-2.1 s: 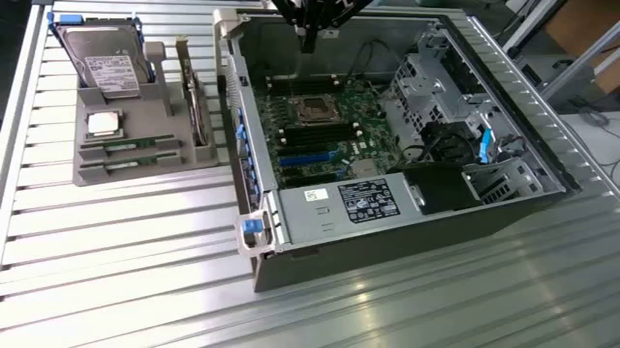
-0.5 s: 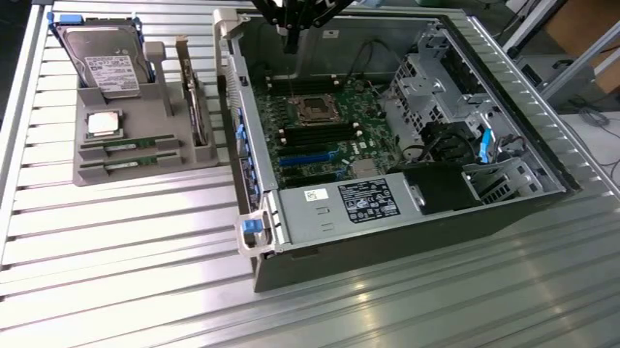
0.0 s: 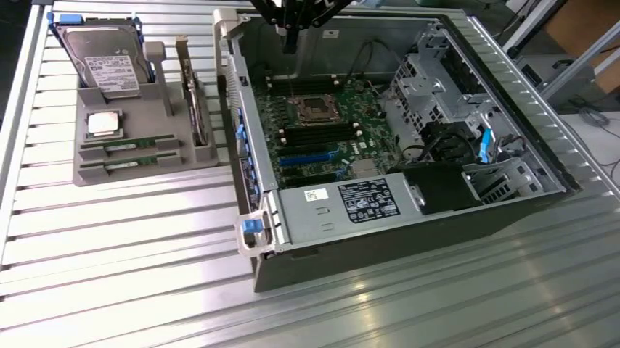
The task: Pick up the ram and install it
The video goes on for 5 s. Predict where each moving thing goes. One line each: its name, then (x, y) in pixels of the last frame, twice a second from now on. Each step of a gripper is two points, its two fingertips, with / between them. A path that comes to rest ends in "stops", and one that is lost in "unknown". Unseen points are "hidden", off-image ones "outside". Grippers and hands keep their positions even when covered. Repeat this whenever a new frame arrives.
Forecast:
gripper: (290, 49)/(290, 49) (289, 49)/(289, 49) (288, 49)/(288, 49) (286, 49)/(286, 49) (285, 49)/(285, 49) (283, 49)/(283, 49) (281, 49)/(281, 49) (277, 49)/(277, 49) (274, 49)/(274, 49) (272, 49)/(271, 49) (269, 50)/(269, 50)

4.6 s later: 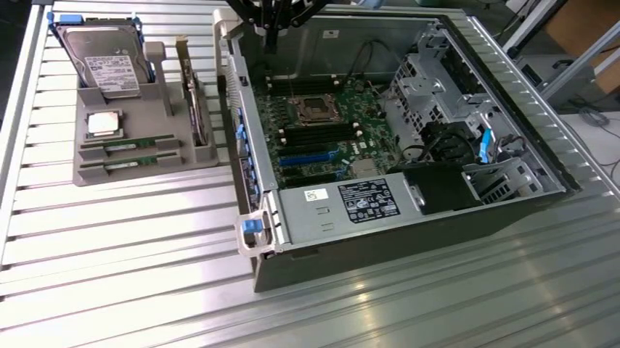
gripper: (271, 49)/(271, 49) (268, 50)/(268, 50) (265, 50)/(265, 50) (261, 50)/(261, 50) (257, 50)/(257, 50) (254, 50)/(254, 50) (251, 50)/(251, 50) (247, 50)/(247, 50) (244, 50)/(243, 50) (239, 50)/(239, 50) (234, 50)/(234, 50)

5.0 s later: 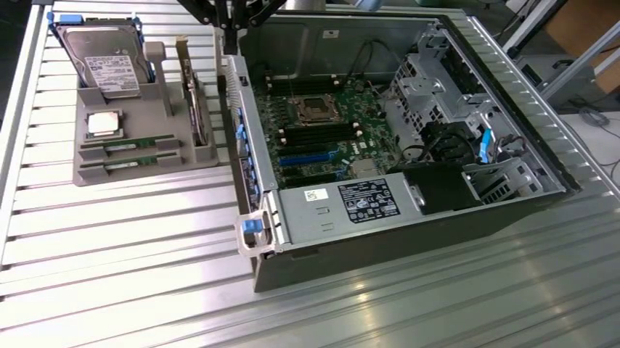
gripper: (234, 50)/(234, 50) (230, 50)/(229, 50) (226, 50)/(225, 50) (220, 50)/(220, 50) (216, 50)/(215, 50) (210, 50)/(210, 50) (204, 51)/(204, 51) (199, 51)/(199, 51) (195, 51)/(194, 51) (191, 51)/(190, 51) (186, 51)/(186, 51)

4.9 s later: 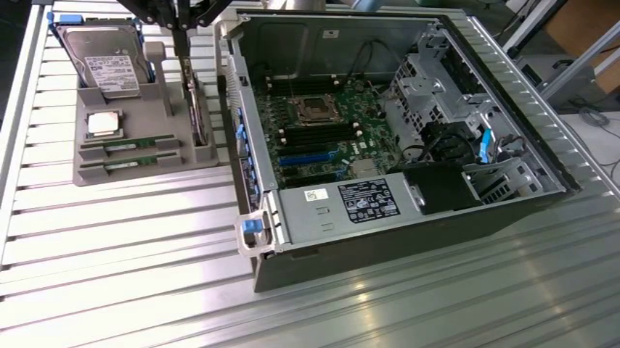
gripper: (187, 51)/(187, 51) (182, 51)/(182, 51) (177, 51)/(176, 51) (173, 51)/(173, 51) (168, 51)/(168, 51) (162, 51)/(162, 51) (157, 51)/(157, 51) (151, 52)/(151, 52) (145, 52)/(145, 52) (140, 52)/(140, 52) (133, 52)/(132, 52)

